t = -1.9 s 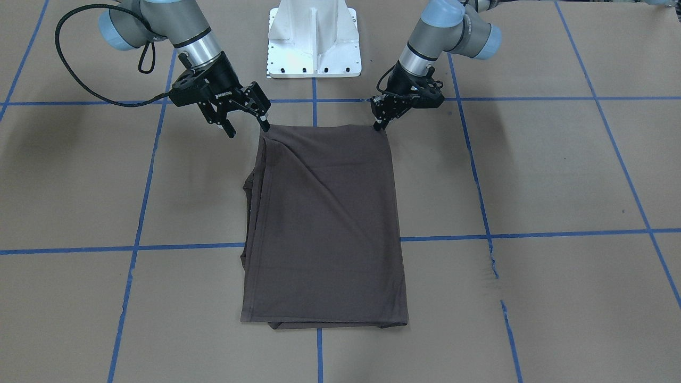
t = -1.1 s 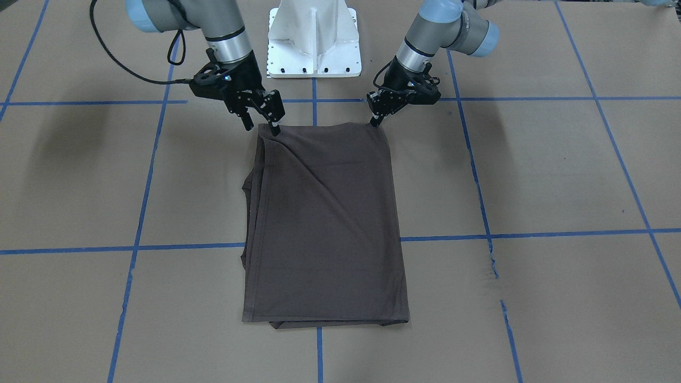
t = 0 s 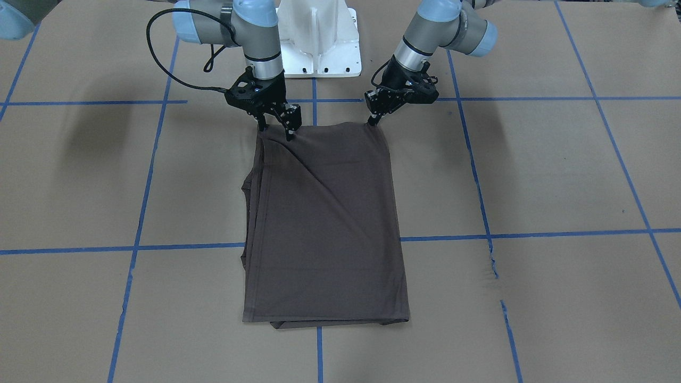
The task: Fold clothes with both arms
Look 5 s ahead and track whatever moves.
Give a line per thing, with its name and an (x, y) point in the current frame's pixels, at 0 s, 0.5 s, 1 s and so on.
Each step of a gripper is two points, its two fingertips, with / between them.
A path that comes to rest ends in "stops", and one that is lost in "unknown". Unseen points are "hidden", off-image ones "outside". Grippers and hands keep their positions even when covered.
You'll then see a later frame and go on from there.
dark brown shirt: (323, 228) (323, 228) (323, 228) (323, 228) (324, 228) (321, 203) (315, 164) (311, 135) (311, 147) (312, 173) (312, 175)
robot's left gripper: (371, 126)/(370, 126) (370, 126)/(369, 126) (370, 126)/(370, 126) (370, 126)/(370, 126) (370, 126)/(370, 126) (369, 125)/(369, 125) (364, 88)/(364, 88) (369, 39)/(368, 39) (363, 83)/(362, 82) (373, 142)/(372, 142) (375, 187)/(374, 187)
robot's right gripper: (289, 140)/(265, 131) (291, 138)/(266, 130) (291, 139)/(267, 130) (292, 141)/(271, 133) (292, 142)/(280, 137) (288, 140)/(287, 140) (280, 107)/(279, 107) (266, 56)/(265, 55) (269, 91)/(268, 90) (276, 148)/(274, 147) (281, 181)/(280, 181)

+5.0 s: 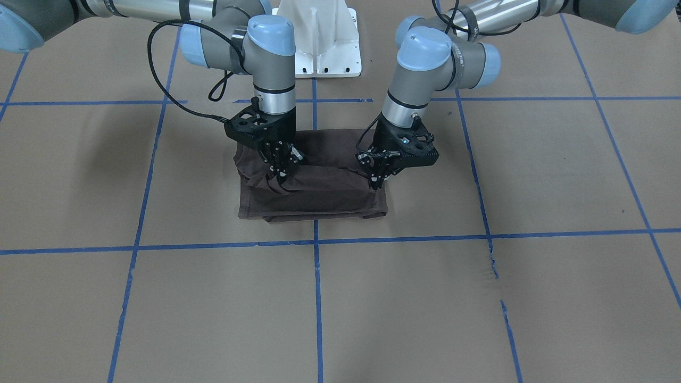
robot's left gripper: (376, 187)/(374, 188) (387, 192)/(372, 191) (407, 190)/(369, 186) (407, 189)/(369, 185) (406, 189)/(368, 185) (391, 191)/(355, 191) (397, 202)/(362, 204) (448, 224)/(411, 225) (473, 226)/(433, 222) (516, 148)/(474, 139) (651, 130)/(600, 119)
robot's right gripper: (281, 182)/(280, 181) (290, 186)/(278, 181) (316, 173)/(282, 167) (295, 199)/(258, 193) (261, 239)/(222, 230) (236, 258)/(193, 249) (231, 254)/(188, 246) (227, 254)/(184, 245) (222, 244)/(177, 239) (116, 208)/(65, 213) outside

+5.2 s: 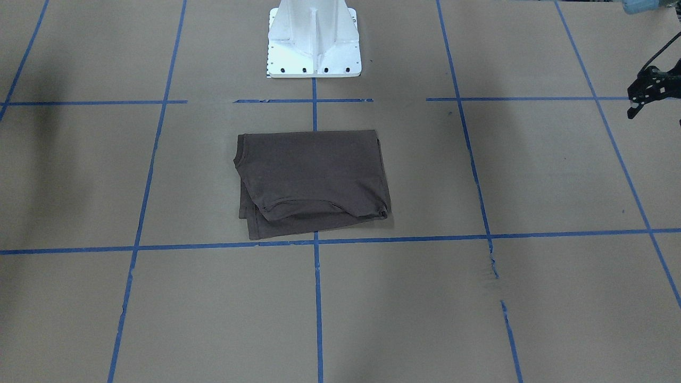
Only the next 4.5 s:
robot's left gripper: (677, 126)/(628, 117) outside/(666, 106) outside/(680, 97) outside outside outside outside stops

